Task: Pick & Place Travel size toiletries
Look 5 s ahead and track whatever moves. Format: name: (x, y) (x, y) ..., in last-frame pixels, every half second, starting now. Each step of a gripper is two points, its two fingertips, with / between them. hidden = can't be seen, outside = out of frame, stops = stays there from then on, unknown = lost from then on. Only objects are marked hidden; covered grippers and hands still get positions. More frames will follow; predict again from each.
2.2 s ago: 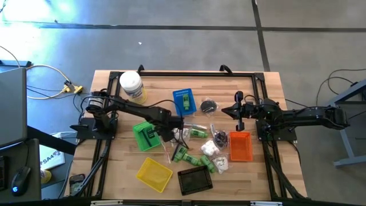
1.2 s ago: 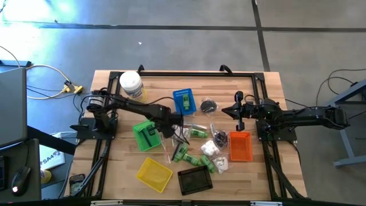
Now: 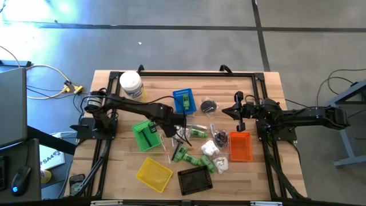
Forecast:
robot's left gripper: (169, 122)/(168, 123) (172, 122)/(172, 122) (160, 121)/(159, 121) (149, 130)/(148, 131) (147, 133)/(146, 134) (147, 134)/(146, 135) (150, 131)/(145, 134) (152, 121)/(150, 127) (148, 120)/(148, 120) (144, 115)/(144, 115) (143, 114)/(143, 114)

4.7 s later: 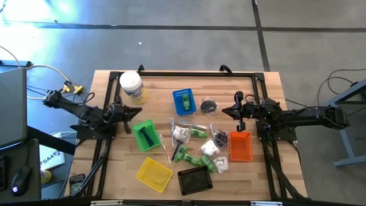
robot's right gripper: (222, 110)/(222, 110) (218, 115)/(218, 115) (213, 114)/(213, 114) (207, 121)/(207, 121) (190, 129)/(189, 129) (175, 127)/(173, 122) (173, 120)/(169, 116) (174, 126)/(169, 123) (175, 129)/(170, 127) (174, 133)/(173, 132) (173, 129)/(172, 129)

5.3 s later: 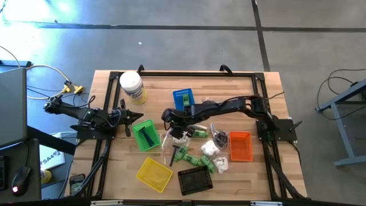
wrapped toothbrush: (168, 134) (162, 145) (162, 151) (162, 133) (162, 119) (160, 119) (159, 118) (157, 117) (156, 116) (149, 129) (145, 147)
robot's left gripper: (144, 115)/(144, 115) (144, 115)/(144, 115) (144, 116)/(144, 116) (150, 126)/(150, 126) (155, 123)/(155, 131) (154, 118)/(156, 129) (155, 118)/(157, 128) (155, 121)/(155, 122) (155, 118)/(155, 119) (145, 126)/(145, 127) (140, 145)/(140, 146)
robot's right gripper: (172, 128)/(171, 128) (170, 142)/(170, 141) (170, 146)/(170, 146) (171, 124)/(170, 124) (164, 116)/(164, 116) (163, 117)/(163, 116) (162, 117)/(161, 117) (161, 118)/(161, 118) (167, 120)/(165, 113) (191, 126)/(191, 124) (210, 125)/(210, 125)

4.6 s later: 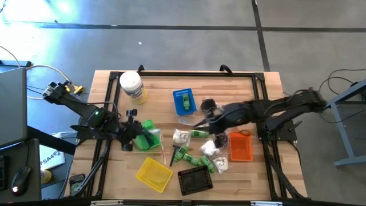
wrapped toothbrush: (147, 132) (144, 151) (145, 161) hidden hidden hidden hidden hidden (152, 175) stops
robot's left gripper: (143, 131)/(143, 132) (140, 148)/(139, 149) (139, 157)/(138, 158) (141, 161)/(141, 162) (144, 170)/(144, 171) (148, 172)/(148, 174) (148, 176)/(148, 179) (143, 168)/(142, 178) (157, 158)/(153, 165) (160, 124)/(160, 124) (153, 113)/(153, 113)
robot's right gripper: (194, 127)/(194, 126) (213, 123)/(213, 123) (219, 121)/(219, 121) (218, 120)/(218, 120) stops

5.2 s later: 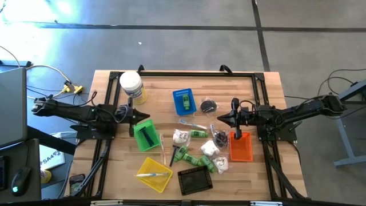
clear bag of white cotton: (181, 137) (181, 137) (181, 137) (181, 137) (181, 137) (181, 136) (180, 136) (180, 141) (191, 140) (210, 133) (223, 130)
robot's right gripper: (217, 118)/(217, 118) (216, 117)/(216, 117) (212, 119)/(212, 119) (195, 127)/(195, 127) (189, 144)/(187, 138) (188, 142)/(186, 136) (187, 142)/(186, 138) (184, 137)/(184, 137) (195, 131)/(195, 131) (219, 124)/(219, 124) (230, 122)/(230, 122)

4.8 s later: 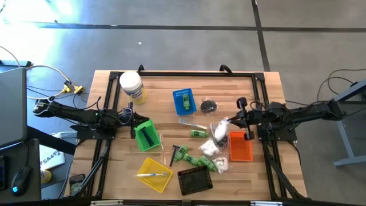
clear bag of white cotton: (221, 129) (226, 131) (224, 134) (211, 146) (198, 159) (193, 175) (196, 177) (195, 175) (196, 174) (199, 183) (200, 185)
robot's right gripper: (228, 121)/(228, 121) (230, 123)/(230, 123) (227, 126)/(227, 126) (215, 136)/(215, 136) (203, 154)/(203, 154) (199, 169)/(199, 169) (201, 176)/(201, 176) (200, 172)/(200, 172) (203, 178)/(199, 171) (206, 182)/(202, 177) (204, 168)/(201, 163)

